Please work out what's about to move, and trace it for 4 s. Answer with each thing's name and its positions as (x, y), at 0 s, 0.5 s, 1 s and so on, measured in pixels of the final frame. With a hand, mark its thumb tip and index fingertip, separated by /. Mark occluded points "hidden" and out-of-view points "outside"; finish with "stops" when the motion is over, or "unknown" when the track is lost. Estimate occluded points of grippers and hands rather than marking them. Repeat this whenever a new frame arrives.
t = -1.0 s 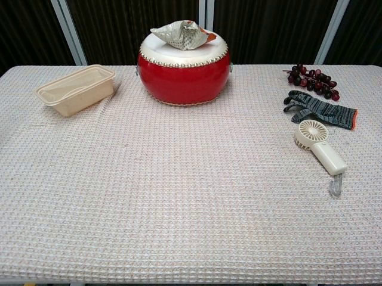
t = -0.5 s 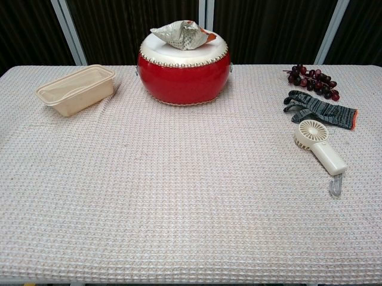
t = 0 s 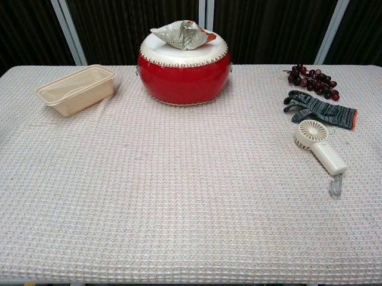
right robot hand: outside (381, 149)/(375, 111) (381, 177)/(344, 136) (366, 181)/(324, 139) (365, 184)/(323, 141) (363, 187)/(322, 143) (370, 168)/(332, 123) (381, 138)/(349, 93) outside

